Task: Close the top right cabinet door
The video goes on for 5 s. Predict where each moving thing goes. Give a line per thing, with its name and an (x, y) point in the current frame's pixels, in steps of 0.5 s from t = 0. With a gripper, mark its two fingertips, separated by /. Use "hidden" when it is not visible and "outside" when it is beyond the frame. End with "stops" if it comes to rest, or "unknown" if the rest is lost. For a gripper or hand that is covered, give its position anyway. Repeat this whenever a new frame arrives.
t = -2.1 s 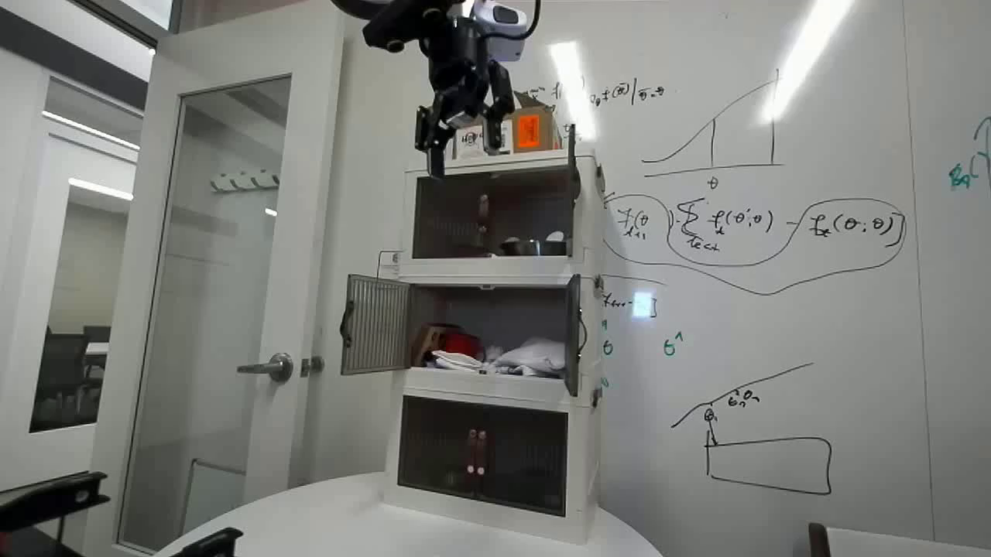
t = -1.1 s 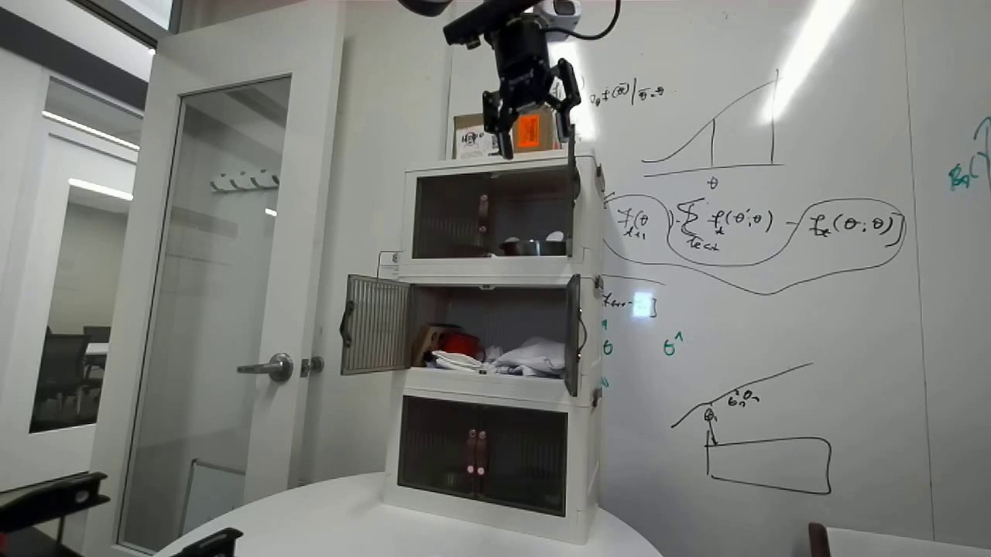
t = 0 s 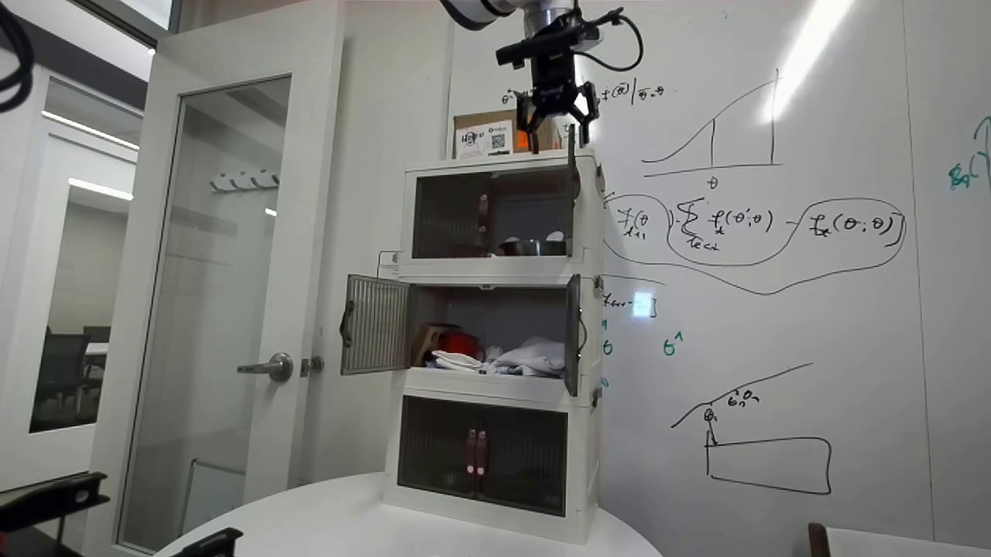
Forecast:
dark translucent cabinet door: (573, 192) (549, 198) (533, 204) stops
gripper: (583, 149)/(539, 156) (535, 166)/(490, 164) (523, 167)/(484, 164) (502, 186)/(466, 177) (500, 190)/(466, 182) (502, 200)/(469, 192) (504, 201)/(470, 193) (504, 210)/(471, 201) (510, 209)/(475, 201) (540, 199)/(501, 200) (537, 208)/(499, 211)

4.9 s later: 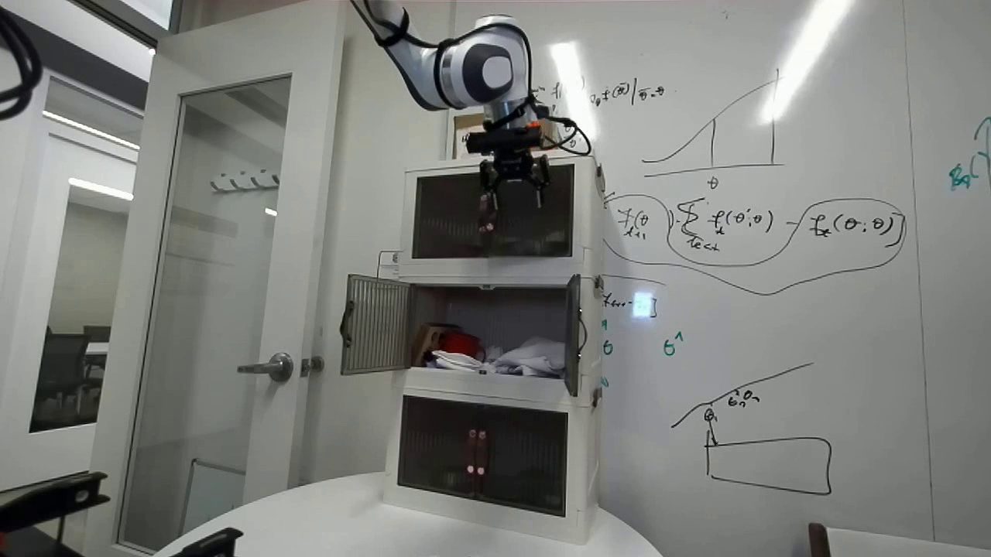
gripper: (539, 207)/(500, 210) (532, 217)/(496, 221) (530, 222)/(495, 226) (531, 222)/(496, 226) (531, 223)/(498, 224) (531, 224)/(499, 224) (530, 224)/(497, 224) (532, 228)/(497, 229) (533, 252)/(497, 252) (518, 254)/(484, 250) (527, 250)/(493, 249)

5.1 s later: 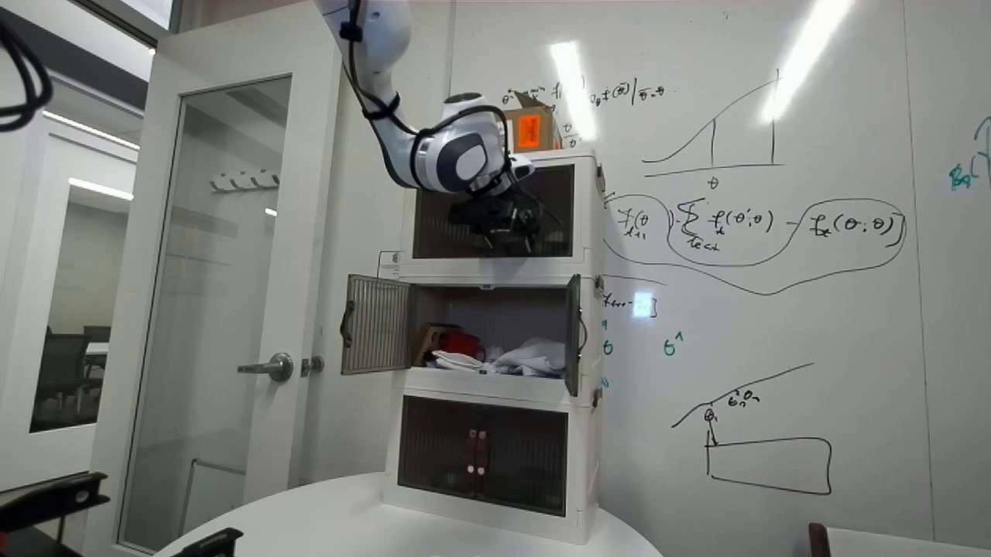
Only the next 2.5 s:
gripper: (529, 250)/(494, 249) (530, 250)/(496, 251) (524, 249)/(488, 249) (508, 240)/(468, 240) (501, 244)/(459, 244) (491, 248)/(452, 249)

